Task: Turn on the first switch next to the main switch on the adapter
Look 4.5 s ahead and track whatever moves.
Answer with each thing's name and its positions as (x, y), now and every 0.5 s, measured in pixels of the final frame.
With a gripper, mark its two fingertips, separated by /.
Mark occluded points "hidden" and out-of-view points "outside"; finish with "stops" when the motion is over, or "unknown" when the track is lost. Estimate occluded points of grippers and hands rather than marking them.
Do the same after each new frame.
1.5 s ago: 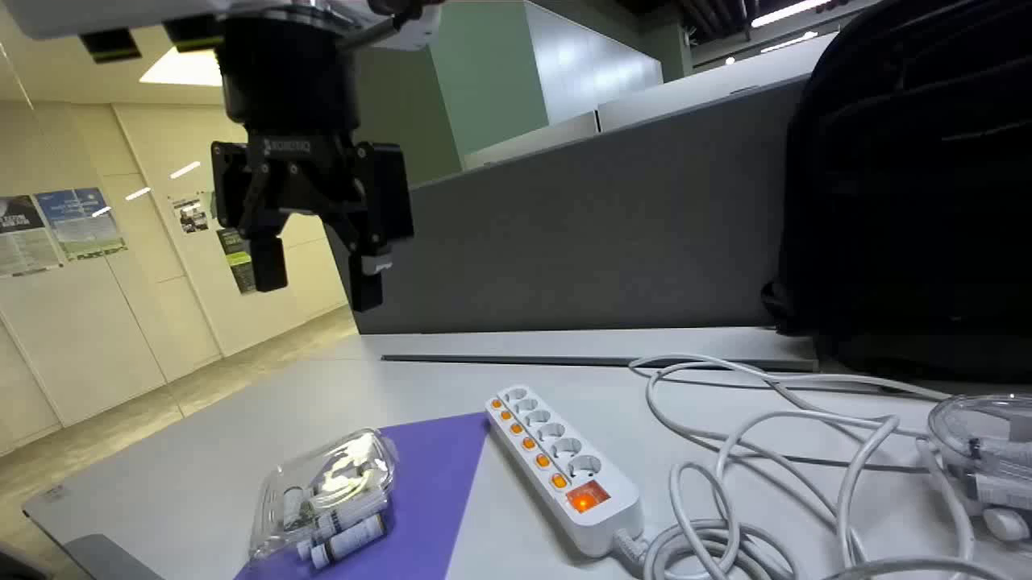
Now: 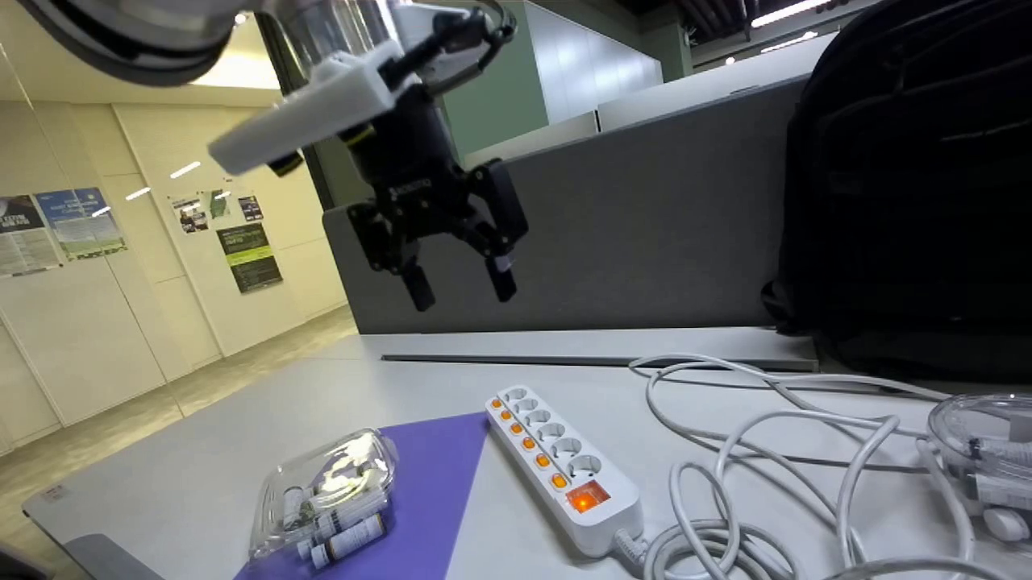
white power strip with orange switches: (564, 469) (564, 469) (564, 469) (564, 469) (564, 469) (564, 469) (566, 469) (577, 467) (585, 465) (573, 460)
black two-finger gripper: (424, 308)/(506, 300) (513, 395)/(546, 393) (545, 428)/(555, 425) (547, 447)/(555, 444) (548, 462)/(556, 459) (550, 473)/(558, 470) (558, 477)/(566, 473) (569, 475)/(577, 472) (576, 473)/(584, 469) (557, 465)/(565, 462)

